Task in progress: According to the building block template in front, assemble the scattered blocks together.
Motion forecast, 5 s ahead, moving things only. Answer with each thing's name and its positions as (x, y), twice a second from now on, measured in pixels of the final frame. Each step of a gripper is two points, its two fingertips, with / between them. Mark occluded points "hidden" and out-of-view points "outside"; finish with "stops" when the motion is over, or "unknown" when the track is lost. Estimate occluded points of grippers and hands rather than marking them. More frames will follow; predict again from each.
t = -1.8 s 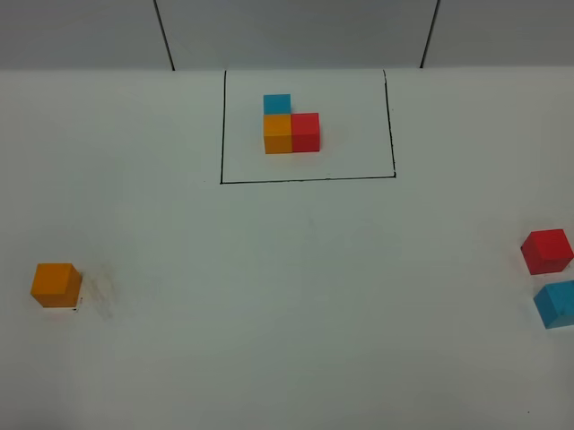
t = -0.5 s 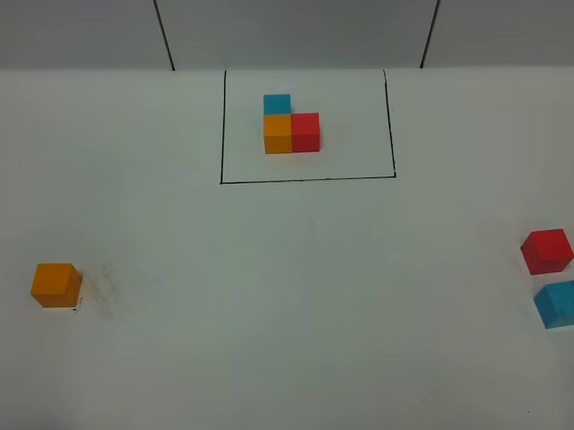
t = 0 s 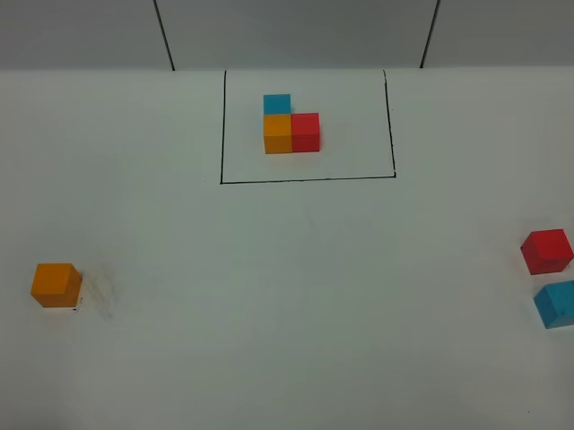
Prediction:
orange cube: (56, 285) (56, 285) (56, 285) (56, 285) (56, 285) (56, 285) (56, 285) (56, 285) (58, 280) (66, 258) (74, 236)
left gripper: outside outside outside outside outside (41, 280)/(0, 284) (59, 282)/(0, 287) (68, 283)/(8, 288) (76, 281)/(25, 283) (84, 260)/(38, 262) (92, 238)/(50, 240)

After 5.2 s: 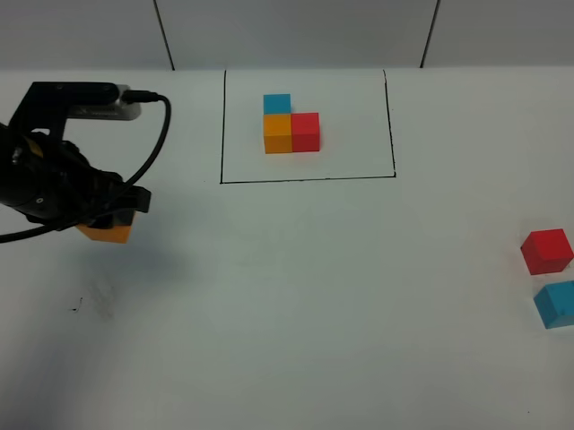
orange cube: (106, 219) (172, 229) (196, 242) (216, 247) (232, 253) (229, 262) (233, 266) (236, 269) stops
left gripper: (125, 222)/(84, 217) (185, 241)/(156, 218) (203, 265)/(191, 224) (220, 268)/(213, 230) (234, 272)/(232, 236) (231, 280)/(229, 244) (235, 284)/(233, 249) (240, 287)/(236, 251) (244, 288)/(237, 250) (248, 292)/(234, 243) (252, 289)/(233, 232)

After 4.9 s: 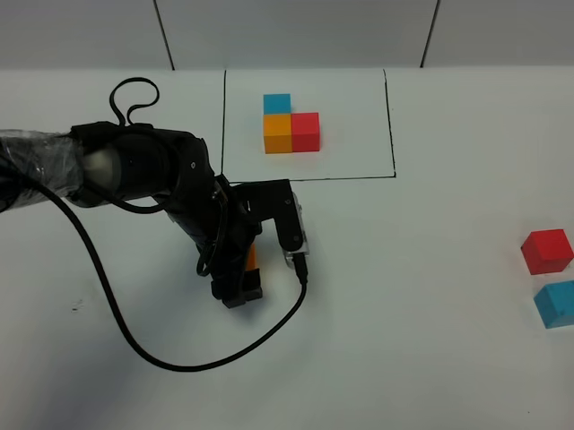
left gripper: (252, 295)/(232, 237) (253, 260)/(236, 205) (250, 232)/(224, 186) (252, 199)/(201, 182) (179, 175)/(120, 174) (57, 214)/(25, 218) outside outside outside outside outside

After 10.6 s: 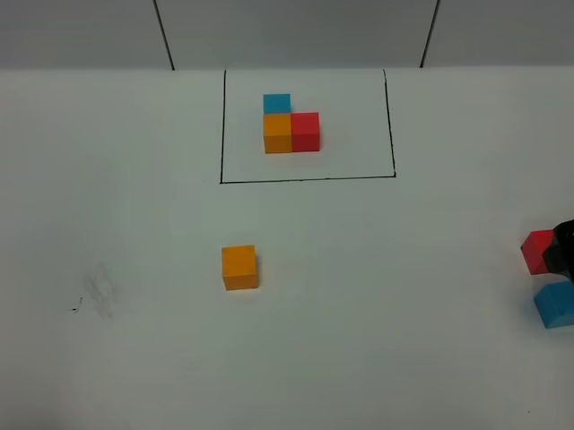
red cube: (547, 252) (547, 252) (547, 252) (547, 252) (547, 252) (547, 252) (541, 254) (541, 254) (541, 254) (539, 222) (481, 185)
right gripper: (550, 264)/(572, 254) (550, 261)/(572, 250) (542, 250)/(572, 239) (526, 254)/(572, 242) (509, 258)/(571, 245) (507, 267)/(567, 252) (525, 257)/(560, 249) (525, 257)/(560, 249) (525, 258)/(560, 248) (523, 227)/(558, 216) (470, 199)/(495, 170)

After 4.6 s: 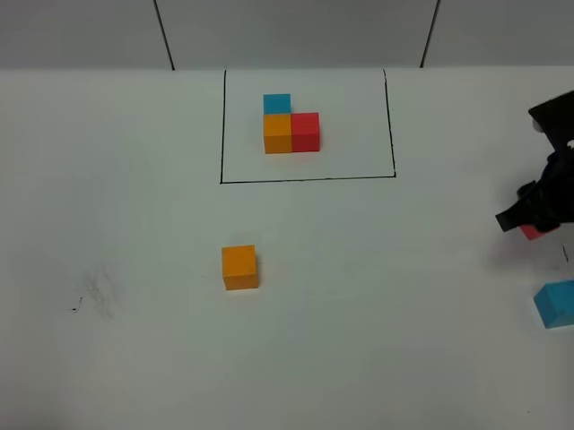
red cube: (539, 216) (473, 195) (419, 247) (389, 221) (328, 208) (301, 236) (288, 243) (283, 246) (278, 253) (275, 260) (274, 257)
right gripper: (522, 221)/(558, 210) (464, 209)/(485, 179) (419, 267)/(419, 229) (389, 242)/(389, 203) (329, 228)/(326, 191) (303, 253)/(300, 219) (288, 260)/(287, 226) (283, 263)/(283, 229) (278, 269)/(278, 236) (275, 276)/(274, 243) (273, 273)/(273, 240)

